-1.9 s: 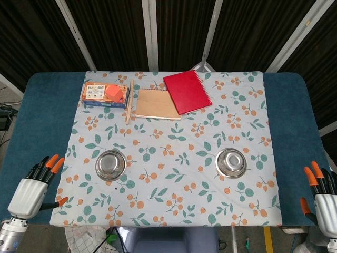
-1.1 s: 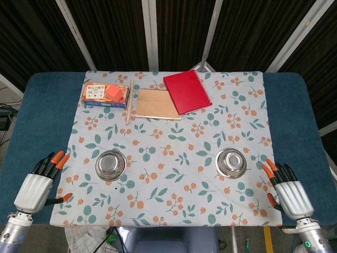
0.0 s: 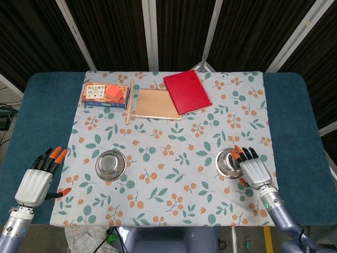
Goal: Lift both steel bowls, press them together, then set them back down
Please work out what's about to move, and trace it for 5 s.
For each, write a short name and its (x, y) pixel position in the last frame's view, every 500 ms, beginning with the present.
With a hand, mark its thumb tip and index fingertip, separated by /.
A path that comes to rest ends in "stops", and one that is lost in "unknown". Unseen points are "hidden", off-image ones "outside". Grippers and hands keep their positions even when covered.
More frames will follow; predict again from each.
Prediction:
steel bowl: (231, 163) (231, 163) (232, 163) (232, 163) (231, 162) (232, 160) (236, 159) (241, 157) (244, 157) (246, 157) (247, 157)
left robot hand: (71, 189)/(67, 150) (71, 188)/(67, 149) (71, 188)/(67, 149) (72, 188)/(68, 150) (74, 189)/(72, 150) (91, 186)/(94, 149) (105, 184)/(112, 148) (112, 184)/(121, 150) (115, 184)/(123, 153) (116, 185)/(123, 155) (116, 185)/(124, 156)
right robot hand: (240, 179)/(231, 151) (235, 179)/(225, 151) (234, 178)/(224, 150) (234, 178)/(224, 150) (233, 175)/(224, 148) (234, 174)/(225, 147) (238, 173)/(229, 145) (243, 172)/(234, 143) (246, 172)/(237, 142) (247, 172)/(239, 142) (248, 171)/(241, 141)

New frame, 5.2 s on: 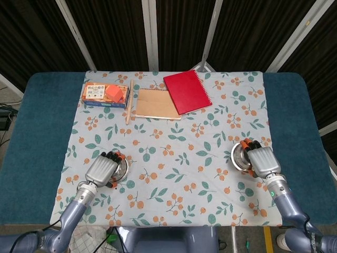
steel bowl: (113, 167) (112, 165) (112, 157) (106, 144) (122, 143) (136, 148) (148, 153) (159, 156) (165, 159) stops
steel bowl: (247, 157) (247, 157) (249, 153) (250, 142) (244, 138) (218, 150) (198, 154) (184, 156) (178, 158) (187, 154) (199, 150)
left robot hand: (116, 184)/(125, 156) (116, 182)/(125, 155) (117, 174)/(121, 145) (115, 162)/(110, 130) (130, 163)/(125, 129) (143, 168)/(140, 133) (155, 174)/(153, 139) (164, 177)/(163, 141) (170, 179)/(169, 144) stops
right robot hand: (249, 171)/(241, 141) (250, 171)/(242, 141) (251, 168)/(245, 138) (247, 158)/(251, 126) (240, 149)/(246, 122) (217, 160)/(219, 135) (197, 164)/(198, 139) (183, 166)/(184, 141) (177, 168)/(178, 143) (186, 164)/(187, 139) (198, 158)/(199, 135)

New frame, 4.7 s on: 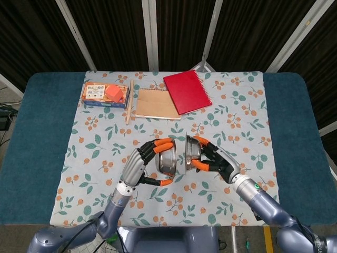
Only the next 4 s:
steel bowl: (166, 159) (162, 157) (171, 161) (169, 164) (156, 162) (141, 159) (132, 157) (134, 157) (138, 161)
steel bowl: (193, 152) (202, 148) (187, 159) (184, 158) (205, 147) (221, 151) (235, 158) (231, 169) (227, 172)
left robot hand: (172, 181)/(173, 145) (167, 180)/(167, 143) (175, 183)/(178, 148) (175, 187)/(175, 151) (160, 184)/(163, 150) (146, 178)/(150, 147) (136, 173)/(142, 145) (139, 173)/(145, 144) (144, 177)/(145, 146)
right robot hand: (192, 161)/(193, 137) (202, 157)/(203, 133) (186, 168)/(186, 143) (184, 168)/(184, 142) (203, 157)/(207, 131) (221, 164)/(222, 136) (235, 172)/(233, 144) (230, 184)/(230, 154) (223, 187)/(224, 160)

